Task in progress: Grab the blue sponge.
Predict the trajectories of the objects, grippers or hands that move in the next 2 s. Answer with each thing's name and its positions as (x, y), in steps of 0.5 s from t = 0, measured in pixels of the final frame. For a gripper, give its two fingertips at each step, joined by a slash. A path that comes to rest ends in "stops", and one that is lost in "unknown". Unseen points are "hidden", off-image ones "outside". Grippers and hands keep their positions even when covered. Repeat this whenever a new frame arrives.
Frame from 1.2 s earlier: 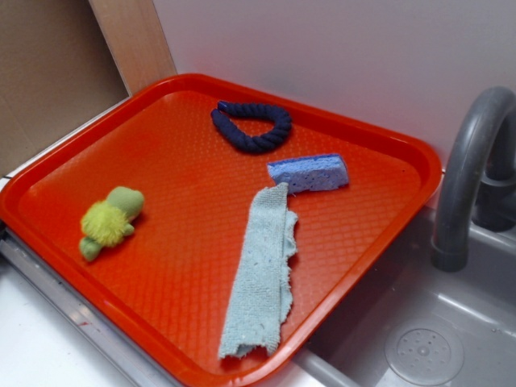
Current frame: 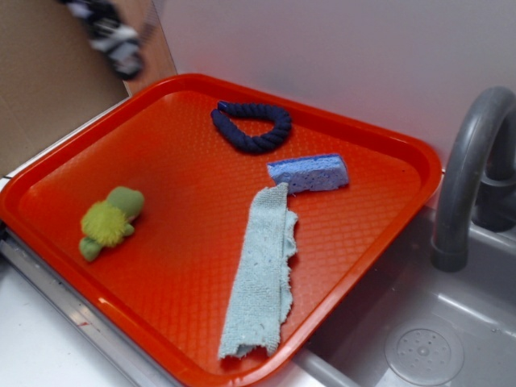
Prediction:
robot's right gripper: (96, 33)/(116, 58) (201, 76)/(213, 109) (248, 143)/(259, 183) (272, 162)/(289, 200) (281, 169)/(293, 194)

